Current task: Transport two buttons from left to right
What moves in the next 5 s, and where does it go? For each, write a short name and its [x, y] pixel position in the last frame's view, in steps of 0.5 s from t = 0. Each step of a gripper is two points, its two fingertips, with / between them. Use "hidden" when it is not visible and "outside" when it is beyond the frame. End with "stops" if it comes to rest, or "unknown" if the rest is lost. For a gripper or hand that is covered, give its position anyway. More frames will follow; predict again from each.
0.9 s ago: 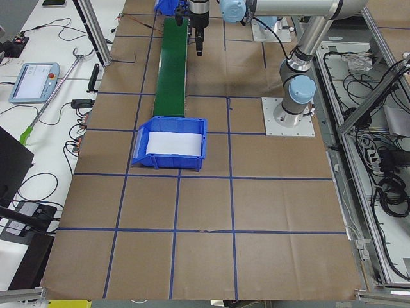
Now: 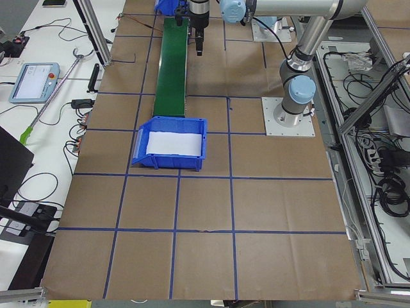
robot's right gripper: outside [176, 2]/outside [175, 1]/outside outside outside outside outside stops

